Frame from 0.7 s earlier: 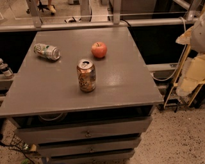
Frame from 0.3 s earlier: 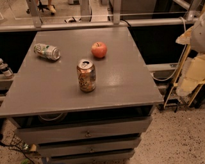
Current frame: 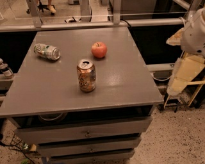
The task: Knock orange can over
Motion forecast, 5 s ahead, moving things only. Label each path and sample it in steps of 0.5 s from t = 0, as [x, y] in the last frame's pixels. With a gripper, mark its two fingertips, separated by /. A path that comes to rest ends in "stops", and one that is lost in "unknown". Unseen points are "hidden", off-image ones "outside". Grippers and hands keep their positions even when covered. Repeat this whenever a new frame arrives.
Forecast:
orange soda can: [86, 76] [86, 76] [86, 76] [86, 76] [86, 76] [86, 76] [86, 76] [86, 76] [86, 76] [86, 76] [89, 72]
robot gripper: [171, 93]/[167, 42] [147, 92]/[144, 46] [130, 91]/[128, 49] [116, 90]/[116, 52] [102, 89]/[104, 55] [99, 88]/[101, 55] [95, 88]/[98, 55] [89, 86]/[92, 56] [80, 84]/[81, 61] [77, 80]/[79, 63] [80, 75]/[83, 59]

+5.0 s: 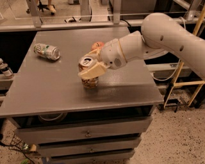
orange soda can: [89, 72] [98, 65] [96, 68] [92, 75] [92, 81] [92, 86] [92, 88] stops
robot gripper: [80, 75]/[83, 59] [89, 70]/[90, 53] [90, 77]/[88, 59] [87, 87]/[83, 70] [88, 94]/[83, 76] [88, 101]/[83, 83] [92, 107]/[80, 81] [98, 112]/[76, 74] [101, 113]/[75, 69] [107, 111]/[81, 64] [124, 105]/[100, 58]

